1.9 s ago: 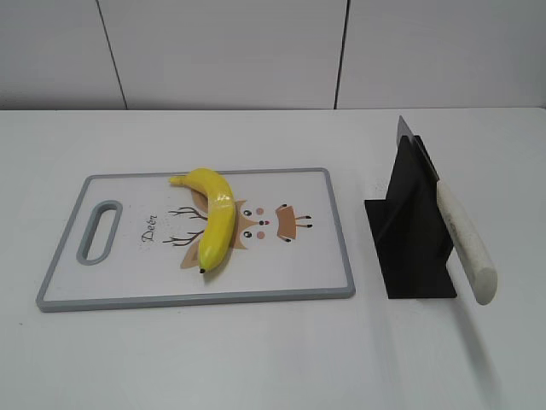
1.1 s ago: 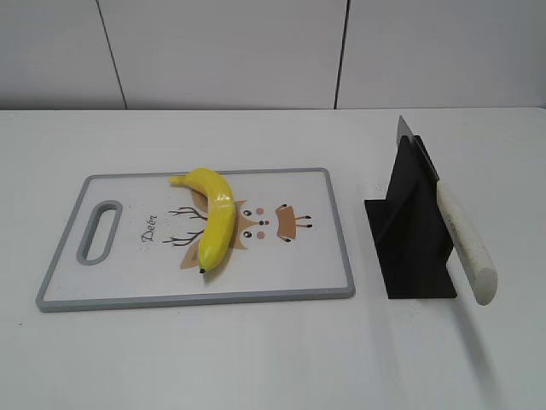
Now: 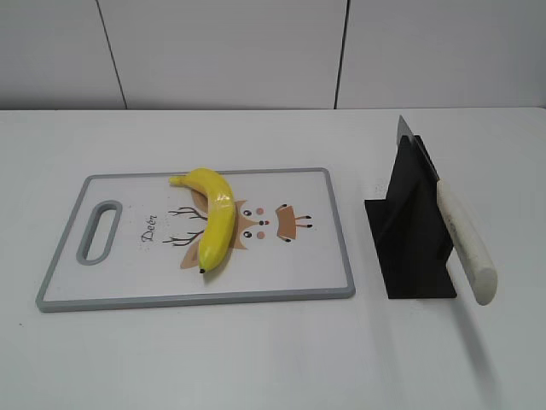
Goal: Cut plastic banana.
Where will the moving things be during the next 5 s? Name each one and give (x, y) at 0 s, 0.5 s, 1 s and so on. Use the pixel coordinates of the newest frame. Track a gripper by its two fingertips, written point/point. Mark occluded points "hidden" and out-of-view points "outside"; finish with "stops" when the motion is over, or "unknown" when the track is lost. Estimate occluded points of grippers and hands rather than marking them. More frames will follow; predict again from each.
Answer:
knife with white handle: (444, 203) (444, 203) (444, 203) (444, 203) (445, 202) (446, 115) (438, 19) (356, 37) (289, 61) (262, 80) (258, 92)
robot's left gripper: outside outside outside outside outside outside outside outside (41, 10)/(52, 54) (151, 60)/(153, 98) (162, 84)/(165, 113)
robot's right gripper: outside outside (454, 224)/(509, 225) (434, 272)/(477, 273) (443, 267)/(461, 268) (462, 173)/(480, 175) (473, 61)/(489, 59) (418, 63)/(427, 54) (363, 100)/(365, 91) (330, 100)/(330, 91) (325, 104)/(325, 95)

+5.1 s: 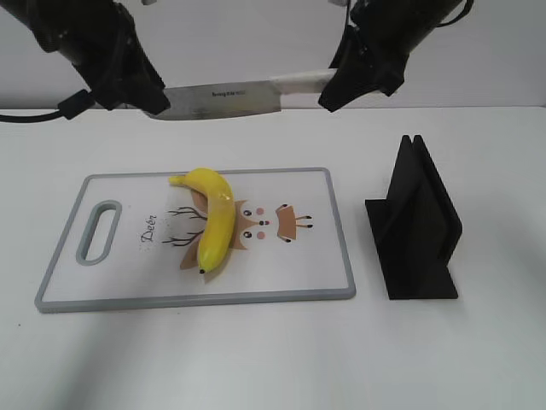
knife with white handle: (258, 95) (253, 95) (252, 100) (246, 101) (240, 98) (241, 143) (244, 187) (243, 162) (241, 106) (243, 81) (255, 83)
robot's left gripper: (162, 87)/(164, 111) (156, 86)/(156, 116) (146, 71)/(146, 106) (138, 80)/(135, 115) (151, 120)/(151, 121) (164, 165)/(164, 165) (173, 209)/(173, 209) (173, 207)/(173, 207) (151, 119)/(151, 119) (149, 88)/(149, 99) (143, 25)/(149, 79)
robot's right gripper: (322, 108)/(322, 99) (315, 109)/(315, 99) (325, 115)/(323, 106) (313, 103)/(311, 94) (308, 101)/(306, 91) (305, 151)/(303, 143) (305, 199)/(304, 192) (306, 197)/(305, 190) (311, 118)/(311, 109) (314, 95)/(314, 86) (324, 98)/(323, 89)

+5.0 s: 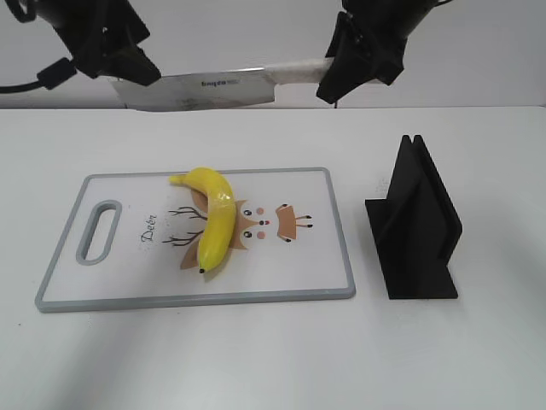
knife with white handle: (251, 86) (305, 47) (383, 7) (459, 70) (469, 117) (461, 155) (456, 177) (448, 203) (446, 208) stops
robot's left gripper: (147, 33)/(152, 86) outside/(35, 23) outside outside outside stops
robot's right gripper: (321, 98)/(321, 88) (354, 63)/(362, 57) (415, 0)/outside (490, 84)/(510, 85) (470, 180)/(489, 181) (467, 183)/(486, 185) (456, 216)/(474, 218) (437, 224)/(494, 228) (461, 213)/(528, 208) outside outside

